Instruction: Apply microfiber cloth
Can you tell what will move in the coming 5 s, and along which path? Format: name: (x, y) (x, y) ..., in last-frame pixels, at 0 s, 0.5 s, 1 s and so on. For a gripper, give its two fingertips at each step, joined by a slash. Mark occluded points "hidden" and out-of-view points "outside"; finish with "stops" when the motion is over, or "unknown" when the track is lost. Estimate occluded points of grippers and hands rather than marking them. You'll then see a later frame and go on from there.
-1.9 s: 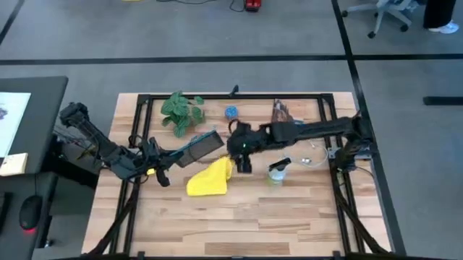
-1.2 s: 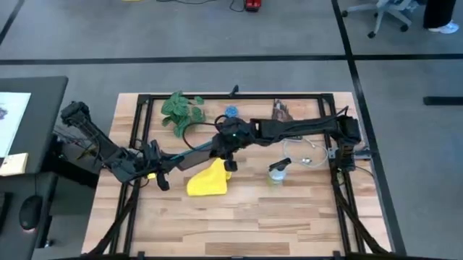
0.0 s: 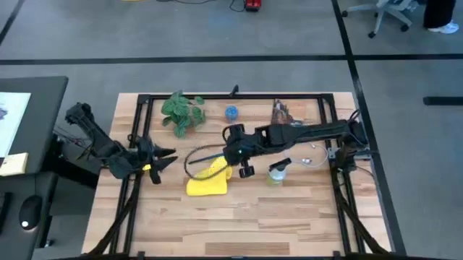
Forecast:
teal tablet: (210, 157) (218, 180) (216, 181) (218, 186) (218, 185) (218, 185) (215, 189) (211, 182) (212, 168) stops
left gripper: (179, 157)/(176, 150) (184, 172)/(185, 164) (198, 175)/(202, 167) (208, 183)/(216, 172) (210, 185)/(215, 176) (213, 187)/(214, 181) (205, 188)/(206, 185) (204, 183)/(204, 179) (208, 172)/(208, 168) stops
right gripper: (221, 157)/(220, 153) (224, 172)/(226, 175) (221, 172)/(223, 175) (221, 178)/(224, 181) (222, 178)/(224, 181) (223, 178)/(225, 181) (222, 170)/(229, 181) (235, 144)/(257, 142) (292, 152)/(292, 131) (282, 158)/(283, 143) (272, 164)/(275, 155)

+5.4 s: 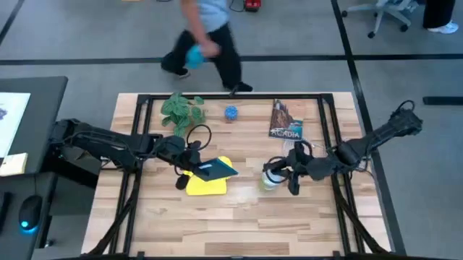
teal tablet: (214, 169) (209, 155) (203, 155) (202, 156) (203, 157) (203, 157) (203, 157) (203, 156) (207, 155) (219, 156) (222, 156)
spray bottle with black nozzle: (271, 177) (261, 192) (253, 196) (252, 196) (252, 196) (249, 194) stops
left gripper: (209, 173)/(208, 170) (207, 160)/(204, 159) (204, 161)/(202, 160) (204, 163)/(201, 161) (204, 163)/(201, 162) (204, 163)/(201, 161) (205, 162)/(202, 161) (205, 162)/(202, 161) (210, 162)/(207, 160) (221, 161)/(218, 161) (224, 162)/(221, 161)
right gripper: (265, 169)/(268, 164) (258, 186)/(257, 179) (250, 192)/(255, 185) (261, 189)/(266, 179) (270, 188)/(271, 173) (256, 196)/(251, 174) (249, 196)/(242, 175) (242, 200)/(235, 178) (234, 200)/(229, 179) (235, 201)/(230, 180) (235, 199)/(232, 183)

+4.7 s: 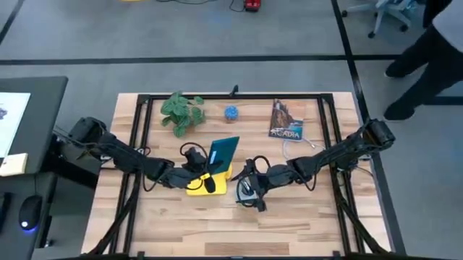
teal tablet: (222, 156) (222, 156) (221, 156) (221, 157) (214, 163) (213, 164) (213, 164) (209, 165) (205, 165) (196, 165) (195, 169)
spray bottle with black nozzle: (246, 192) (247, 191) (245, 191) (244, 191) (260, 178) (276, 168) (279, 166) (282, 165) (284, 164) stops
left gripper: (224, 162)/(221, 161) (224, 162)/(221, 161) (223, 162)/(220, 161) (222, 162)/(219, 161) (213, 169)/(211, 168) (211, 169)/(208, 168) (211, 169)/(208, 168) (207, 170)/(204, 168) (203, 171)/(200, 169) (194, 169)/(191, 167) (194, 173)/(191, 171)
right gripper: (236, 201)/(231, 181) (235, 198)/(232, 184) (236, 198)/(234, 184) (238, 199)/(236, 185) (254, 182)/(254, 172) (268, 172)/(269, 160) (275, 168)/(277, 157) (277, 166)/(278, 153) (279, 165)/(278, 149) (247, 180)/(246, 167) (220, 194)/(218, 183)

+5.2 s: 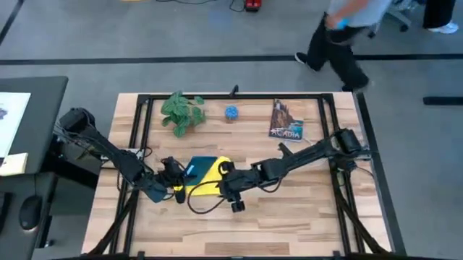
teal tablet: (198, 172) (200, 172) (200, 172) (196, 168) (190, 162) (190, 163) (192, 163) (196, 155) (196, 156) (197, 152) (197, 149)
yellow microfiber cloth: (211, 178) (211, 178) (209, 178) (205, 179) (205, 179) (206, 170) (197, 151) (190, 149) (188, 149) (197, 150) (203, 152)
left gripper: (197, 176)/(194, 174) (199, 176)/(196, 174) (198, 176)/(195, 173) (193, 173)/(190, 171) (187, 168)/(184, 167) (186, 168)/(184, 166) (192, 168)/(189, 165) (194, 162)/(191, 160) (193, 163)/(191, 160) (195, 159)/(193, 157) (197, 156)/(194, 155)
right gripper: (216, 196)/(215, 185) (214, 191)/(213, 177) (213, 183)/(211, 176) (210, 182)/(208, 171) (211, 179)/(211, 175) (216, 171)/(215, 168) (204, 154)/(205, 151) (196, 153)/(197, 149) (195, 151)/(196, 148) (202, 153)/(203, 149) (207, 155)/(208, 152)

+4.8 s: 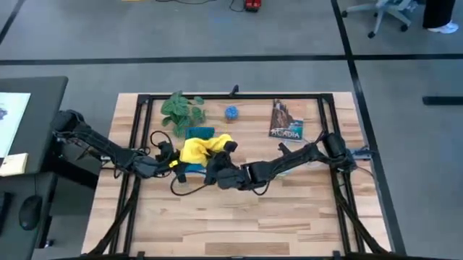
teal tablet: (198, 150) (197, 148) (197, 148) (197, 149) (196, 149) (197, 150) (197, 149) (197, 151) (200, 157) (192, 165) (191, 165)
yellow microfiber cloth: (203, 150) (203, 155) (217, 141) (227, 135) (210, 136) (192, 147) (192, 134) (194, 141) (217, 134) (212, 171) (209, 182)
left gripper: (196, 157)/(194, 155) (198, 155)/(195, 154) (198, 155)/(195, 154) (198, 155)/(195, 154) (199, 156)/(196, 154) (198, 156)/(195, 155) (198, 155)/(195, 154) (198, 157)/(196, 155) (200, 164)/(197, 162) (189, 174)/(187, 171) (189, 172)/(187, 170)
right gripper: (206, 154)/(208, 150) (207, 158)/(209, 154) (219, 145)/(221, 141) (230, 141)/(233, 136) (213, 142)/(215, 137) (198, 152)/(199, 148) (199, 140)/(200, 136) (202, 145)/(203, 141) (220, 139)/(222, 136) (213, 172)/(213, 168) (211, 181)/(211, 173)

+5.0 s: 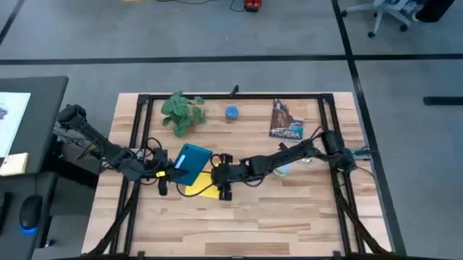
teal tablet: (191, 165) (192, 167) (193, 169) (194, 171) (194, 170) (210, 163) (222, 154) (226, 154) (225, 159) (222, 167) (220, 167)
yellow microfiber cloth: (209, 182) (210, 182) (210, 182) (211, 182) (211, 182) (211, 182) (211, 181) (209, 183) (207, 186) (213, 178) (218, 179)
left gripper: (189, 172)/(187, 170) (190, 174)/(188, 171) (191, 175)/(189, 173) (192, 177)/(190, 175) (192, 176)/(190, 174) (190, 176)/(190, 166) (204, 187)/(205, 173) (208, 191)/(209, 178) (206, 189)/(205, 182) (210, 181)/(211, 175) (215, 181)/(217, 176)
right gripper: (211, 181)/(211, 173) (210, 175)/(209, 168) (208, 170)/(207, 163) (207, 165)/(205, 158) (207, 166)/(206, 162) (220, 160)/(219, 157) (230, 152)/(229, 148) (234, 152)/(233, 148) (234, 157)/(233, 153) (231, 161)/(230, 158) (228, 163)/(227, 159)

